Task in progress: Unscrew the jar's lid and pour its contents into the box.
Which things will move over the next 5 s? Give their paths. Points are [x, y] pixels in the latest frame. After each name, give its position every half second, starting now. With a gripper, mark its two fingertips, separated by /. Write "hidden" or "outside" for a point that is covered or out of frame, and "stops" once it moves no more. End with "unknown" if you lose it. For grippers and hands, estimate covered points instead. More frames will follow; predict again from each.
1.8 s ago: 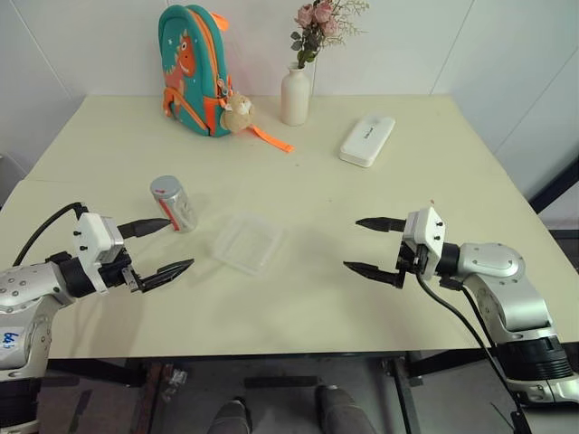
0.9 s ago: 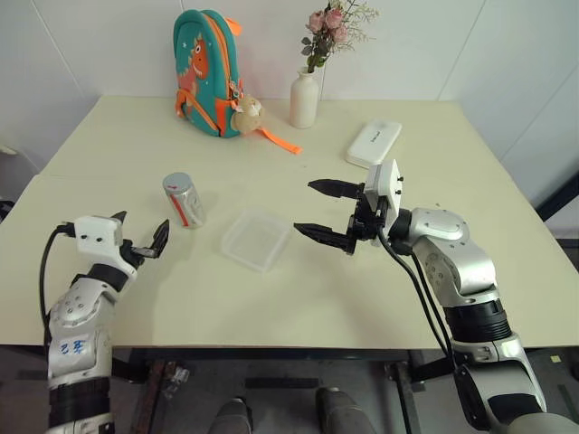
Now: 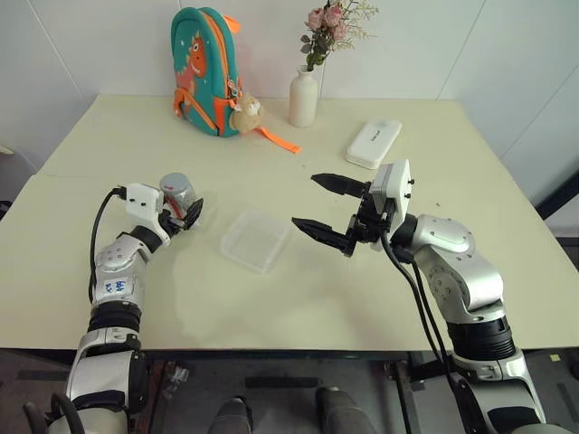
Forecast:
silver jar with red stripe: [182, 203] [188, 203] [203, 210] [228, 224] [247, 236] [247, 237] [260, 250] [248, 241] [247, 236] stops
grey lid with red arrow: [174, 184] [177, 183] [193, 187] [220, 198] [241, 207] [242, 210] [259, 226] [244, 218] [244, 210] stops
left gripper: [168, 191]/[203, 198] [175, 189]/[205, 196] [196, 194]/[222, 207] [224, 207]/[244, 224] [246, 217]/[262, 236] [247, 215]/[264, 241] [261, 227]/[277, 258] [248, 220]/[265, 248] [247, 215]/[264, 241] [247, 213]/[264, 237] [246, 212]/[265, 235]
right gripper: [310, 177]/[291, 219] [309, 182]/[289, 222] [291, 178]/[270, 216] [264, 180]/[242, 216] [240, 184]/[220, 217] [233, 193]/[226, 225] [242, 210]/[249, 243] [242, 188]/[247, 233] [227, 179]/[222, 224] [247, 170]/[239, 212] [284, 159]/[277, 198]

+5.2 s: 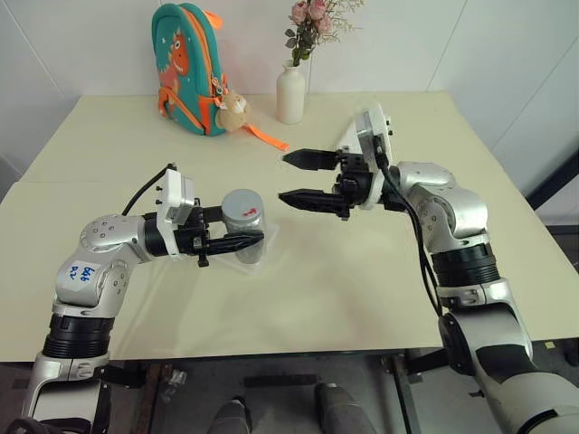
grey lid with red arrow: [242, 206] [245, 203] [244, 201] [241, 201] [241, 201] [241, 201] [242, 200] [243, 202] [244, 203] [244, 191] [242, 159]
right gripper: [282, 158]/[278, 196] [230, 177]/[223, 220] [237, 174]/[230, 219] [253, 170]/[249, 214] [251, 168]/[247, 213] [251, 169]/[246, 214] [252, 169]/[246, 214] [248, 172]/[245, 216] [232, 176]/[230, 221] [225, 169]/[223, 207] [226, 147]/[223, 166]

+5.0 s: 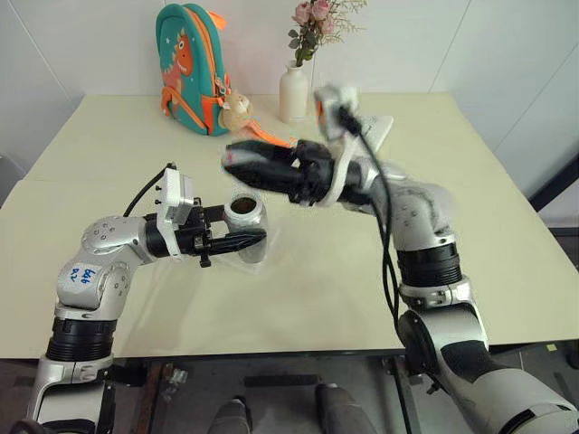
silver jar with red stripe: [248, 229] [233, 225] [224, 212] [196, 195] [191, 195] [220, 167] [238, 179] [182, 174] [149, 188] [149, 198] [152, 199]
grey lid with red arrow: [242, 159] [347, 203] [346, 251] [345, 251] [351, 251] stops
left gripper: [248, 211]/[267, 234] [231, 207]/[252, 230] [222, 196]/[245, 214] [191, 182]/[217, 195] [183, 184]/[209, 197] [213, 165]/[238, 162] [231, 180]/[258, 177] [168, 166]/[199, 177] [131, 174]/[162, 181] [126, 193]/[159, 206] [125, 212]/[160, 236]
right gripper: [226, 147]/[223, 166] [343, 189]/[327, 208] [348, 231]/[330, 253] [321, 204]/[307, 238] [302, 211]/[289, 249] [304, 211]/[287, 244] [303, 207]/[285, 238] [305, 210]/[286, 240] [311, 211]/[293, 244] [313, 214]/[298, 249] [316, 218]/[302, 255]

